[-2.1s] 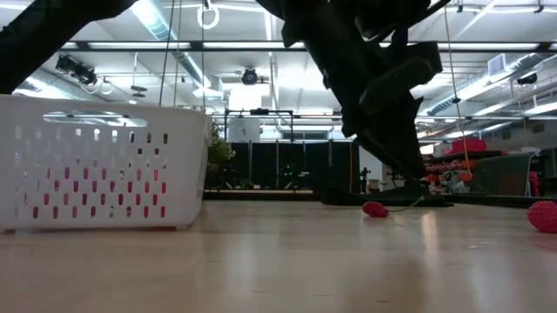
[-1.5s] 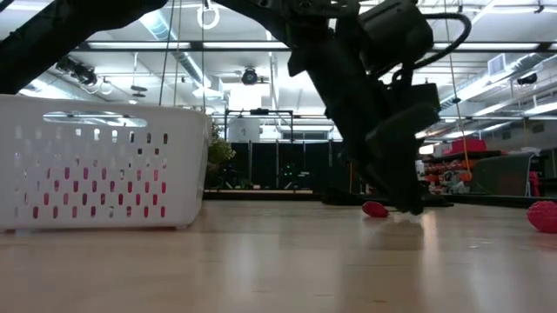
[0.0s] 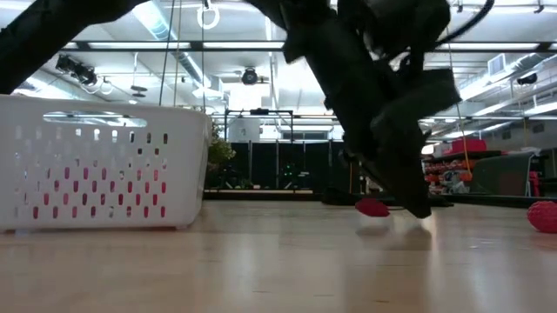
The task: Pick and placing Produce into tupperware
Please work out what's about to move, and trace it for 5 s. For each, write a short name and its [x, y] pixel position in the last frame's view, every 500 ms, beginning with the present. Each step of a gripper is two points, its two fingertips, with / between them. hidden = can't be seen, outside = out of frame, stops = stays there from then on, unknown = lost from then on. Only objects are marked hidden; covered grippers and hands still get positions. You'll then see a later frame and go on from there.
small red chili pepper: [373, 208] [296, 101] hidden hidden hidden hidden hidden hidden hidden hidden hidden
robot's left gripper: [422, 211]/[422, 211] [346, 115]/[346, 115] [243, 5]/[243, 4] outside outside [95, 40]/[95, 40] [143, 138]/[143, 138] [147, 161]/[147, 161] [145, 167]/[148, 165] [183, 109]/[185, 101] [227, 6]/outside
robot's right gripper: outside outside outside outside outside outside outside outside outside outside outside/[476, 16]

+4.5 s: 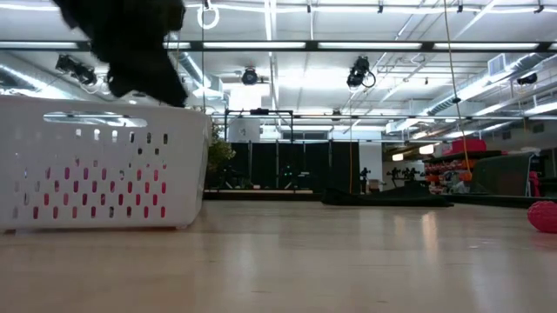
robot's left gripper: [183, 109]/[185, 101] [227, 6]/outside [205, 37]/[207, 25] [202, 40]/[204, 29] stops
robot's right gripper: outside outside/[476, 16] [540, 150]/[544, 149] [530, 195]/[539, 196] [524, 192]/[535, 194] [539, 184]/[547, 189] [522, 171]/[528, 177] [526, 173]/[530, 178] [543, 164]/[541, 170] [553, 201]/[549, 200] [555, 231]/[551, 222]

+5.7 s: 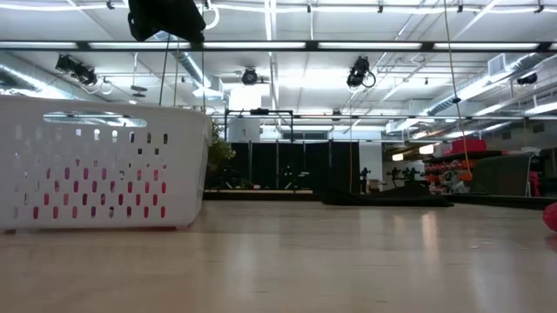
bumpy red berry: [555, 217] [554, 217] [554, 217] [544, 203] [432, 133] [295, 50] [212, 71] [130, 91] hidden hidden hidden
robot's left gripper: [202, 41]/[203, 29] [202, 41]/[203, 29] [202, 41]/[203, 29] [202, 41]/[203, 29] [202, 41]/[203, 30] [202, 41]/[203, 30] [215, 53]/[218, 46] [205, 67]/[208, 63] stops
robot's right gripper: outside outside [548, 235]/[550, 230] [540, 229]/[541, 227] [418, 87]/[424, 95] [279, 45]/[289, 58] [130, 27]/[143, 48] [102, 87]/[121, 98] [162, 74]/[181, 88] outside outside

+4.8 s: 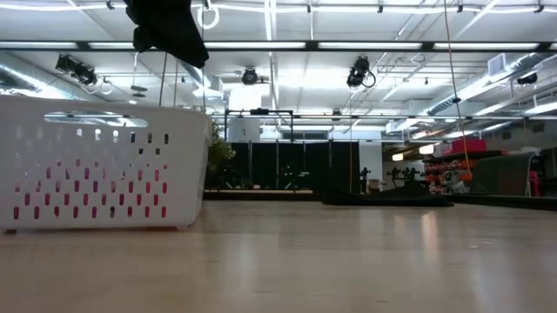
dark red cherry with stem: hidden hidden hidden hidden [439, 149] [220, 62] [148, 101] hidden hidden hidden hidden
robot's left gripper: [203, 66]/[207, 59] [203, 66]/[207, 59] [203, 66]/[207, 59] [203, 66]/[207, 59] [203, 66]/[207, 60] [200, 69]/[204, 64] [195, 73]/[198, 68] [193, 74]/[196, 70] [192, 69]/[194, 65] outside outside
robot's right gripper: outside outside outside outside [384, 102]/[384, 102] outside [92, 67]/[93, 68] [100, 81]/[111, 88] [211, 54]/[217, 63] outside outside

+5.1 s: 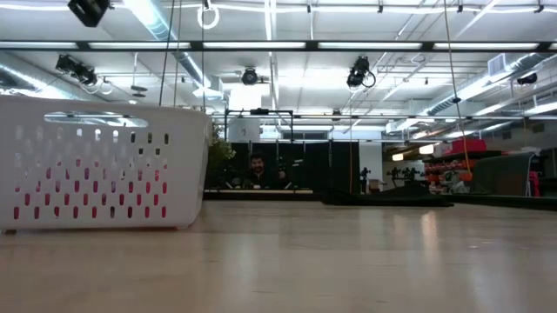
robot's left gripper: outside [132, 1]/outside [154, 23]/[152, 19] [172, 40]/[171, 37] [179, 48]/[178, 46] [190, 69]/[189, 67] [187, 61]/[187, 58] [151, 38]/[150, 35] [139, 15]/[138, 12] [142, 16]/[140, 14] [145, 43]/[144, 41]
robot's right gripper: outside outside outside [454, 10]/[448, 20] [435, 30]/[429, 38] [430, 62]/[423, 70] [429, 77]/[423, 85] [429, 78]/[423, 85] [429, 77]/[423, 84] [425, 69]/[420, 76] [425, 70]/[419, 77]

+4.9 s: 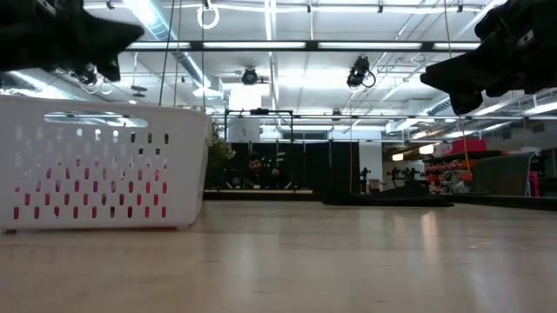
robot's left gripper: [143, 28]/[142, 26] [146, 62]/[145, 61] [145, 90]/[144, 88] stops
robot's right gripper: [425, 70]/[419, 77] [425, 70]/[419, 77] [424, 104]/[420, 109] [436, 146]/[434, 149] [431, 132]/[429, 137] [432, 86]/[427, 95] [428, 100]/[427, 108] [428, 105]/[427, 113] stops

